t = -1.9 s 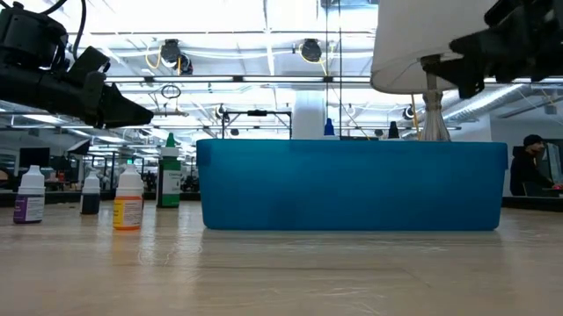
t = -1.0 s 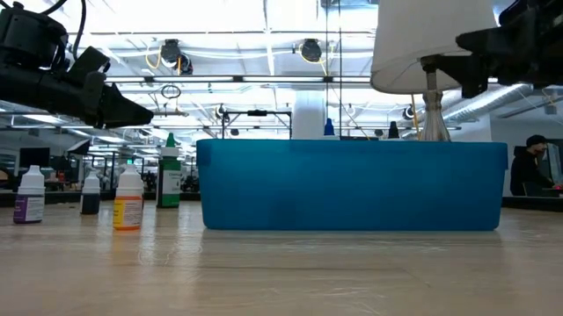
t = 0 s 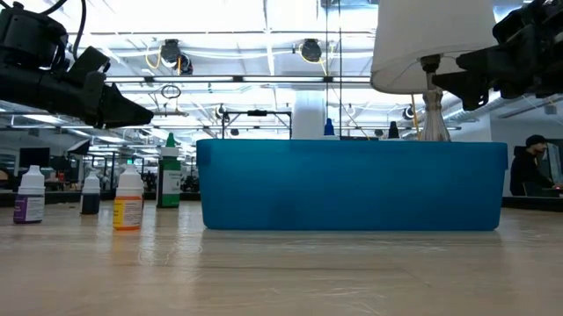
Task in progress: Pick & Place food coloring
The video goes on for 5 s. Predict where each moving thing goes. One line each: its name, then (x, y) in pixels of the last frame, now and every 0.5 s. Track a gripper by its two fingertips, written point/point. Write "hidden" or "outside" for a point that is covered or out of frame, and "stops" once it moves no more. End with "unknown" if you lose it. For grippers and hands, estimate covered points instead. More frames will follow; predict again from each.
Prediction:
robot's left gripper: (154, 122)/(156, 117) (154, 118)/(157, 113) (157, 112)/(160, 100) (187, 103)/(195, 99) (216, 158)/(218, 156) (169, 129)/(174, 127) (163, 150)/(166, 150) (170, 161)/(173, 160) (181, 158)/(183, 157) (218, 170)/(220, 171) (217, 195)/(217, 198)

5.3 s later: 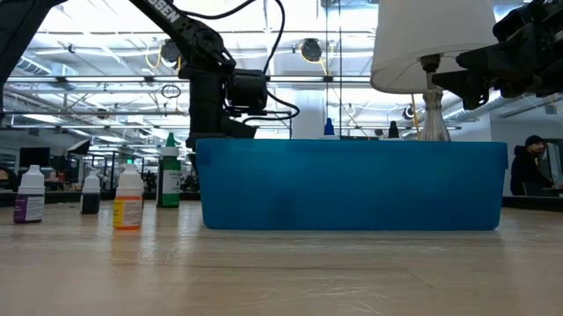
small dark dropper bottle: hidden hidden hidden hidden hidden hidden hidden hidden (267, 80) (286, 126) hidden
robot's left gripper: (209, 196)/(209, 198) (208, 196)/(209, 198) (213, 196)/(214, 198) (213, 197)/(214, 197) (208, 199)/(209, 200) (211, 201)/(212, 203) (210, 202)/(210, 202) (210, 180)/(209, 180) (261, 90)/(259, 90) (289, 135)/(285, 134) (309, 188)/(306, 189)

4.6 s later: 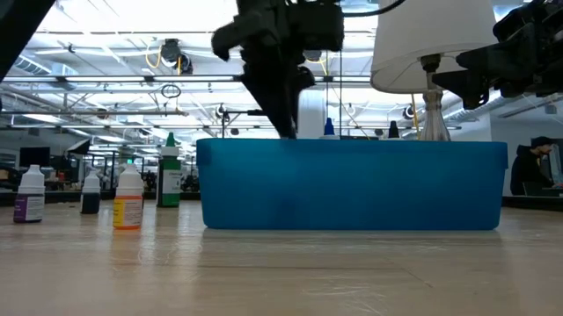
robot's left gripper: (296, 139)/(292, 137) (312, 192)/(309, 193) (303, 201)/(299, 203) (302, 204)/(293, 207) (290, 142)/(281, 137) (188, 96)/(183, 90) (147, 147)/(147, 144) (146, 168)/(146, 168) (143, 190)/(140, 192) (145, 198)/(143, 202) (143, 202)/(138, 206)

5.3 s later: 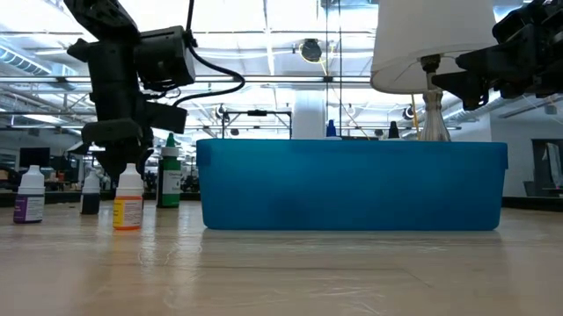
small dark dropper bottle: hidden hidden hidden (173, 148) (239, 130) hidden hidden hidden hidden hidden hidden
robot's left gripper: (143, 202)/(138, 206) (143, 202)/(138, 206) (141, 203)/(140, 204) (185, 134)/(183, 131) (247, 157)/(243, 156) (263, 200)/(259, 200) (267, 199)/(259, 199) (266, 160)/(259, 157) (186, 127)/(183, 123) (104, 165)/(96, 169) (97, 189)/(85, 195)

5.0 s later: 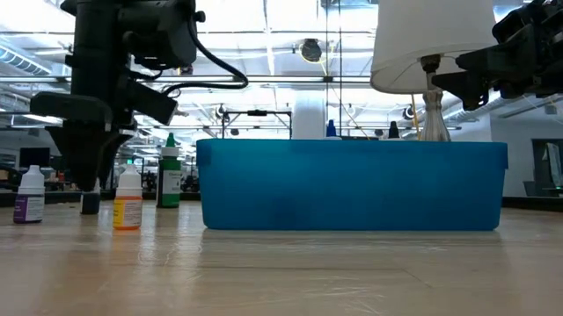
dark bottle with white cap: (91, 193) (91, 193) (91, 193) (92, 193) (91, 193) (91, 193) (91, 193) (94, 193) (103, 190) (203, 95) hidden
robot's left gripper: (97, 189)/(85, 195) (99, 189)/(90, 195) (90, 210)/(78, 216) (96, 187)/(89, 185) (97, 194)/(88, 193) (97, 201)/(89, 201) (99, 204)/(91, 204) (96, 204)/(91, 204) (107, 200)/(103, 200) (210, 104)/(207, 101) (282, 150)/(277, 150)

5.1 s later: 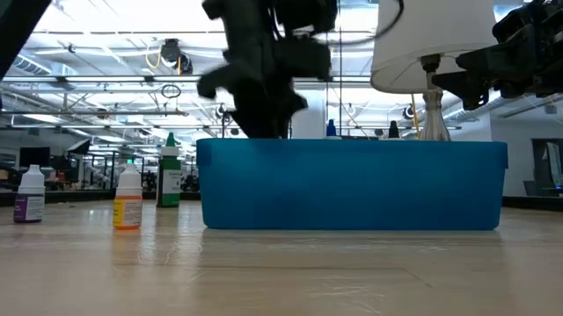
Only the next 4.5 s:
tall green food coloring bottle: (169, 173) (169, 173) (169, 173) (169, 173) (169, 173) (169, 173) (169, 173) (171, 172) (182, 164) (223, 132)
robot's left gripper: (285, 166)/(281, 166) (296, 200)/(292, 201) (299, 201)/(290, 203) (291, 147)/(285, 143) (214, 129)/(212, 126) (177, 145)/(174, 144) (173, 168)/(169, 169) (177, 175)/(174, 175) (191, 154)/(187, 154) (244, 90)/(239, 88)

